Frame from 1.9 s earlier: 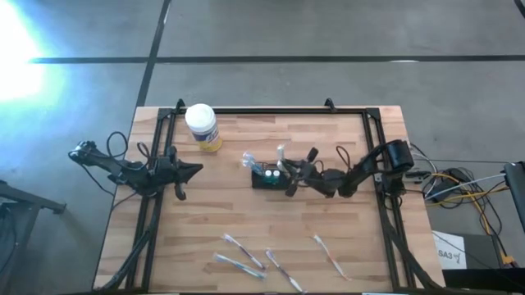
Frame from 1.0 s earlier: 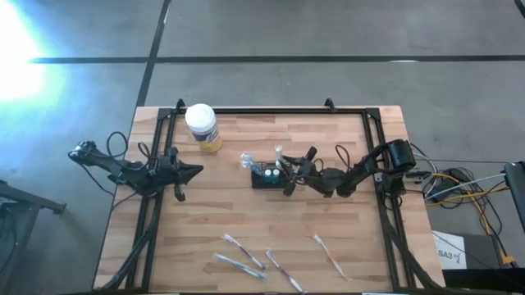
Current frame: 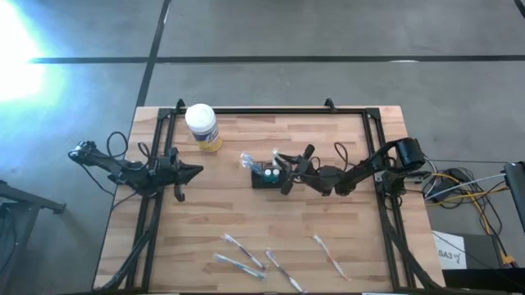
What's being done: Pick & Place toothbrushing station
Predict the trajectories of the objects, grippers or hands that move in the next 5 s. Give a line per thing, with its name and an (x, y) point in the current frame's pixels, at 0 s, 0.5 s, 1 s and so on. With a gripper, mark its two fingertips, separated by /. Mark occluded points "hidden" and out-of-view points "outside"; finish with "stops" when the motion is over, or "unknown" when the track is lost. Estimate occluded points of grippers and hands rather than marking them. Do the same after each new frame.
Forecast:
robot's right gripper: (275, 158)/(277, 154) (284, 151)/(284, 151) (283, 156)/(283, 156) (282, 156)/(284, 155) (286, 156)/(290, 150) (314, 179)/(314, 176) (314, 193)/(314, 193) (303, 215)/(303, 215) (308, 216)/(308, 216) (282, 216)/(282, 216) (250, 222)/(250, 222)

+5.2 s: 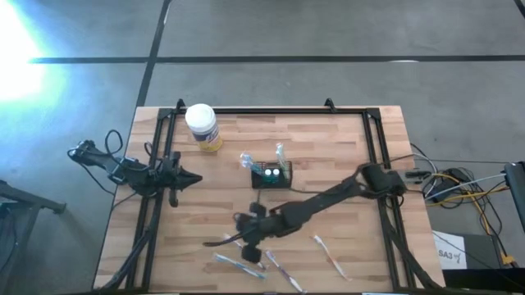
purple wrapped toothbrush: (244, 252) (244, 252) (244, 252) (247, 243) (253, 223) (260, 202) (263, 187) (261, 180) (259, 172) (257, 169) (255, 170)
purple and white wrapped toothbrush: (285, 272) (285, 272) (285, 272) (286, 270) (290, 266) (294, 262) stops
robot's right gripper: (240, 235)/(240, 234) (234, 247)/(236, 238) (236, 246)/(237, 237) (236, 238)/(236, 237) (228, 243)/(228, 243) (256, 206)/(256, 205) (267, 168)/(267, 168) (254, 166)/(255, 166) (253, 161)/(253, 161) (252, 167)/(252, 167) (253, 171)/(253, 171)

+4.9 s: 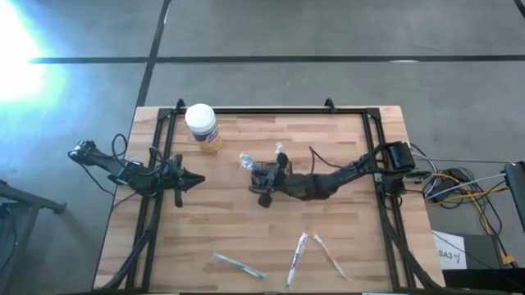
purple and white wrapped toothbrush: (296, 260) (296, 260) (296, 260) (296, 260) (296, 260) (296, 260) (296, 260) (296, 260) (293, 260) (290, 259) (302, 250)
robot's right gripper: (252, 171)/(252, 170) (254, 173)/(254, 173) (256, 171)/(256, 171) (260, 175)/(261, 174) (261, 179)/(265, 171) (276, 207)/(279, 199) (298, 240)/(301, 234) (299, 254)/(304, 250) (298, 250)/(302, 246) (292, 242)/(297, 237) (292, 244)/(294, 242)

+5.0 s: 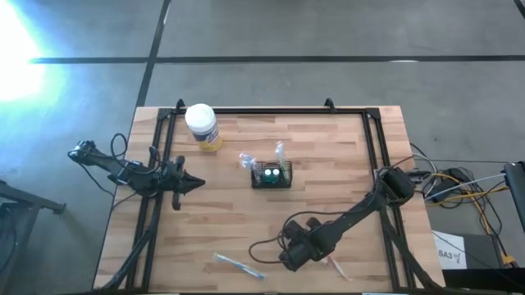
purple and white wrapped toothbrush: (302, 250) (285, 231) (273, 194) (268, 168) (270, 165) (274, 162) (279, 162) (284, 162) stops
robot's right gripper: (292, 244)/(294, 242) (271, 226)/(271, 226) (258, 190)/(258, 190) (258, 171)/(258, 171) (253, 166)/(253, 166) (251, 169)/(251, 169) (251, 172)/(251, 172) (251, 174)/(251, 174) (253, 172)/(254, 171) (262, 175)/(263, 170) (286, 200)/(286, 196)

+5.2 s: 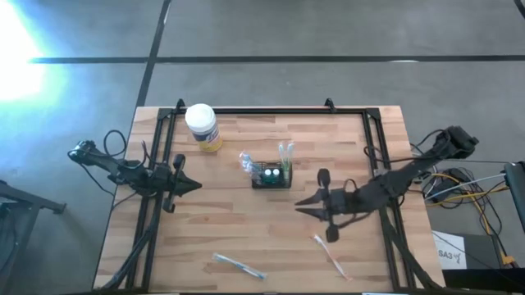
robot's left gripper: (202, 186)/(202, 186) (202, 186)/(201, 186) (204, 185)/(204, 185) (203, 184)/(203, 184) (201, 187)/(201, 187) (200, 194)/(199, 194) (195, 179)/(195, 179) (193, 172)/(193, 172) (198, 178)/(198, 178) stops
robot's right gripper: (295, 208)/(295, 204) (305, 207)/(305, 206) (307, 205)/(307, 204) (307, 204)/(307, 203) (320, 194)/(320, 193) (326, 195)/(325, 193) (319, 187)/(319, 185) (332, 180)/(331, 178) (341, 182)/(341, 181) (333, 187)/(333, 186) (323, 216)/(323, 215)

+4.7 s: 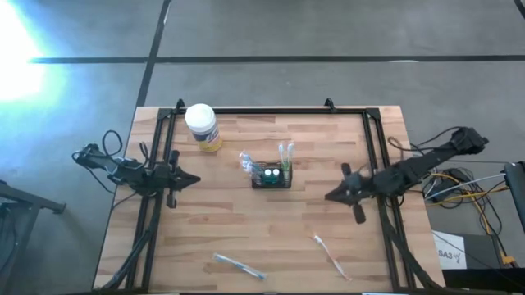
orange wrapped toothbrush: (331, 257) (331, 257) (331, 257) (331, 257) (331, 257) (331, 257) (331, 257) (329, 255) (317, 247) (297, 232) (286, 216)
robot's right gripper: (326, 198)/(326, 196) (326, 223)/(326, 222) (326, 260)/(328, 251) (332, 257)/(340, 248) (327, 254)/(335, 246) (324, 254)/(331, 245) (325, 252)/(332, 244) (326, 250)/(328, 246) (310, 245)/(310, 244) (287, 232)/(287, 231) (279, 218)/(278, 217)

